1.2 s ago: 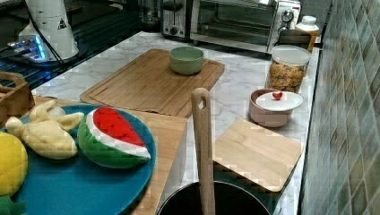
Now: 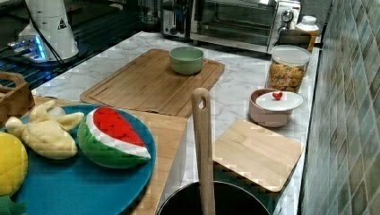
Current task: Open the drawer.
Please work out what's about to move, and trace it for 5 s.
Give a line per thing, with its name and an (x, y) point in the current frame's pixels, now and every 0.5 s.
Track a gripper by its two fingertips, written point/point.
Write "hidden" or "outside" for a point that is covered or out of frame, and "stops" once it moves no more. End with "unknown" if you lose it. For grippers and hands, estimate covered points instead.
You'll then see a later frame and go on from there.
wooden drawer: hidden hidden hidden hidden hidden hidden hidden hidden hidden (84, 138) (93, 124)
black robot gripper: (169, 29)/(181, 34) (159, 46)/(173, 45) (149, 64)/(166, 56) (136, 77)/(155, 65) (121, 89)/(143, 75) (106, 100)/(131, 84) (99, 108)/(126, 90) (106, 116)/(132, 100) (107, 120)/(132, 107) (103, 112)/(125, 101) (112, 98)/(132, 87)

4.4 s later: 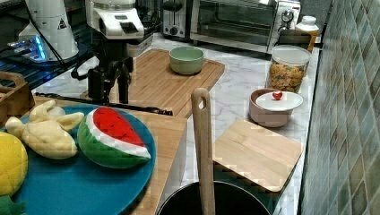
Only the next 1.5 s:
wooden drawer: (82, 141) (91, 127) (100, 112) (109, 97)
black robot gripper: (101, 115)/(124, 103) (110, 101)/(130, 90) (120, 87)/(137, 77) (129, 72)/(144, 63)

